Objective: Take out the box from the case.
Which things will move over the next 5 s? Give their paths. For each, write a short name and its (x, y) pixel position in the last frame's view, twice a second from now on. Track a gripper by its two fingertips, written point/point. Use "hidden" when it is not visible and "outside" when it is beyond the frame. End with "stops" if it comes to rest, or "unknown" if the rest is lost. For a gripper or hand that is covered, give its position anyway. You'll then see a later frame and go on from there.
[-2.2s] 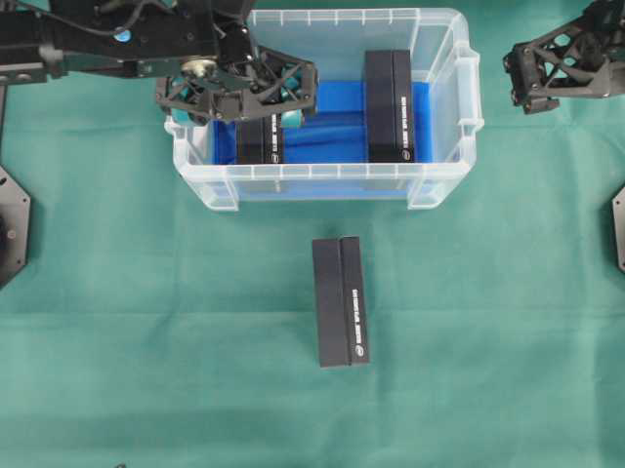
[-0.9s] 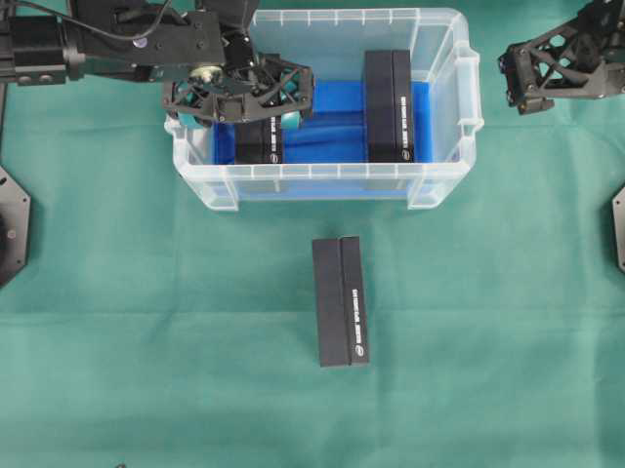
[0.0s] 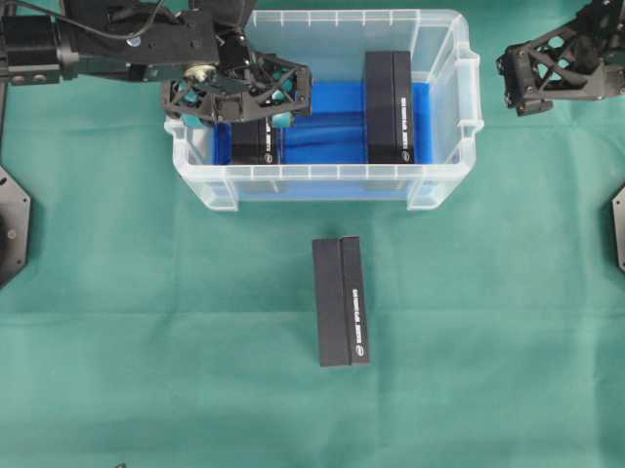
black box: (255, 110) (254, 110) (250, 102) (232, 88) (225, 86) (225, 87) (225, 86) (225, 85) (226, 135) (227, 185) (226, 230)
robot's left gripper: (236, 116)/(277, 117) (232, 118)/(274, 120) (225, 92)/(272, 92) (197, 58)/(251, 57) (189, 52)/(245, 52) (189, 52)/(244, 52) (188, 51)/(244, 51) (188, 50)/(244, 50) (188, 50)/(244, 49) (198, 110)/(255, 112) (178, 230)/(236, 234)

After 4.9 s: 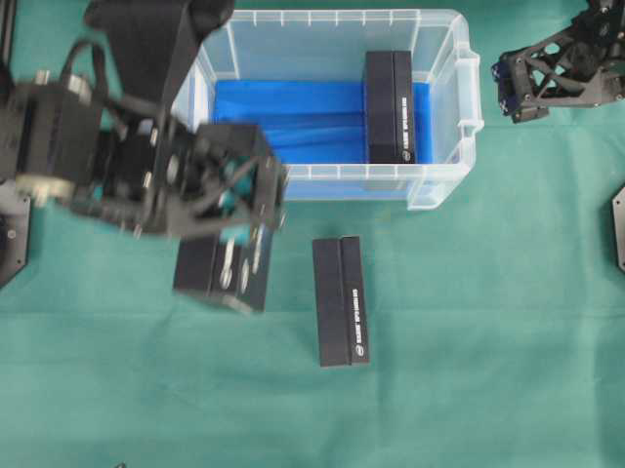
black box: (228, 225) (221, 253) (214, 280) (214, 305) (229, 307) (234, 312) stops
robot's left gripper: (188, 208)/(246, 212) (170, 258)/(229, 263) (181, 279)/(232, 283) (183, 301)/(229, 302) (196, 301)/(240, 302) (194, 305)/(255, 307) (190, 306)/(260, 309) (190, 305)/(265, 306) (176, 291)/(259, 298) (140, 283)/(223, 291) (28, 261)/(107, 269)
robot's right gripper: (500, 94)/(571, 87) (500, 93)/(571, 86) (500, 94)/(571, 87) (507, 96)/(578, 88) (507, 98)/(579, 90) (505, 107)/(576, 98) (504, 110)/(575, 100) (504, 110)/(575, 100) (504, 110)/(576, 100) (504, 110)/(576, 100) (514, 112)/(586, 102)

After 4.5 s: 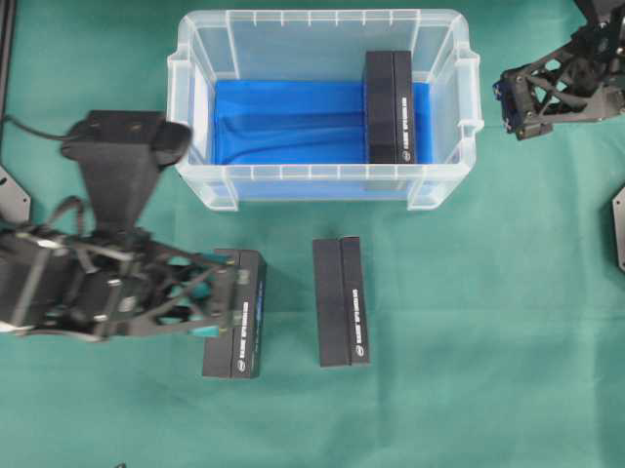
robot's left gripper: (141, 283)/(224, 291) (28, 261)/(108, 269) (3, 250)/(84, 255) outside/(82, 145) (9, 88)/(91, 87) (19, 91)/(101, 89) stops
robot's right gripper: (504, 110)/(576, 100) (514, 112)/(586, 102) (517, 113)/(589, 102) (517, 112)/(589, 104) (517, 110)/(589, 104) (492, 107)/(564, 103) (402, 104)/(473, 98) (363, 109)/(434, 105) (359, 107)/(430, 104) stops

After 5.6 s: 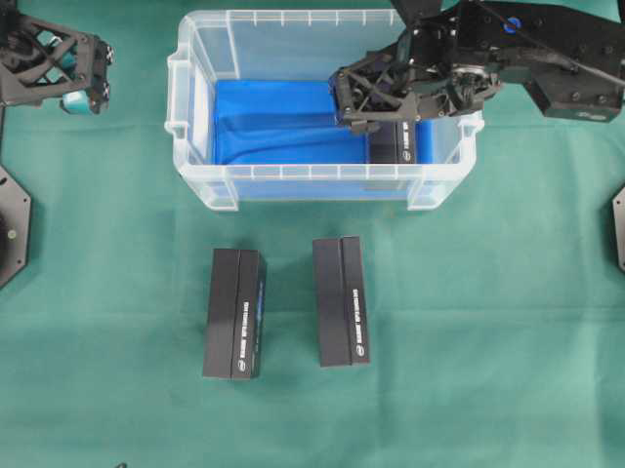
black box: (390, 107) (390, 107) (390, 107) (390, 107) (391, 107) (393, 107) (393, 107) (402, 102) (406, 91) (421, 85) (425, 82)
robot's right gripper: (355, 105)/(426, 101) (356, 99)/(426, 95) (363, 103)/(431, 100) (360, 114)/(424, 112) (356, 117)/(420, 115) (364, 116)/(411, 115) (365, 115)/(413, 114) (381, 106)/(431, 107) (382, 84)/(437, 86) (395, 61)/(456, 65) (400, 57)/(462, 61)

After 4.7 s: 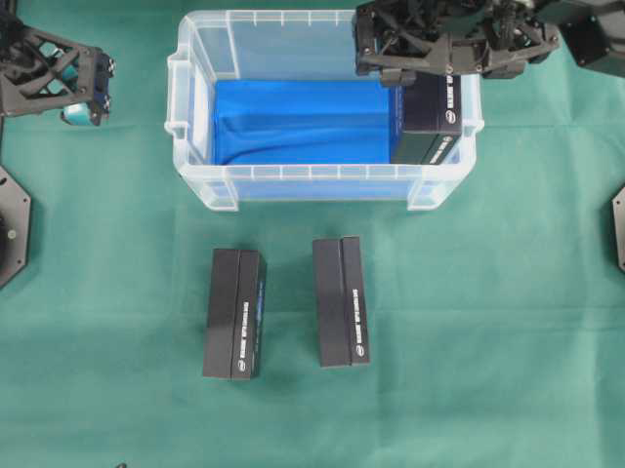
black box: (424, 83) (426, 82) (426, 81) (424, 95) (422, 109) (426, 167) (443, 255) (431, 286) (426, 295) (424, 302) (423, 307)
robot's right gripper: (399, 58)/(460, 62) (400, 57)/(462, 61) (401, 55)/(462, 58) (401, 54)/(462, 57) (397, 69)/(459, 71) (397, 156)/(461, 154) (417, 252)/(482, 252) (405, 282)/(467, 280) (402, 296)/(454, 298) (406, 300)/(456, 302) (405, 301)/(454, 302)

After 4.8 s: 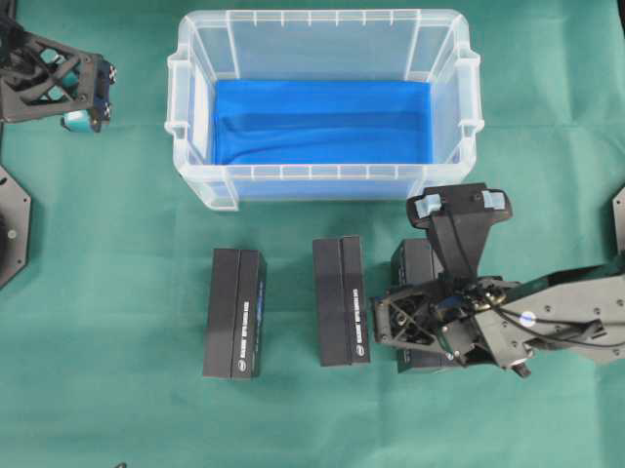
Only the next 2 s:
robot's right gripper: (405, 301)/(455, 302) (398, 301)/(461, 303) (396, 300)/(466, 302) (407, 276)/(486, 281) (411, 268)/(497, 268)

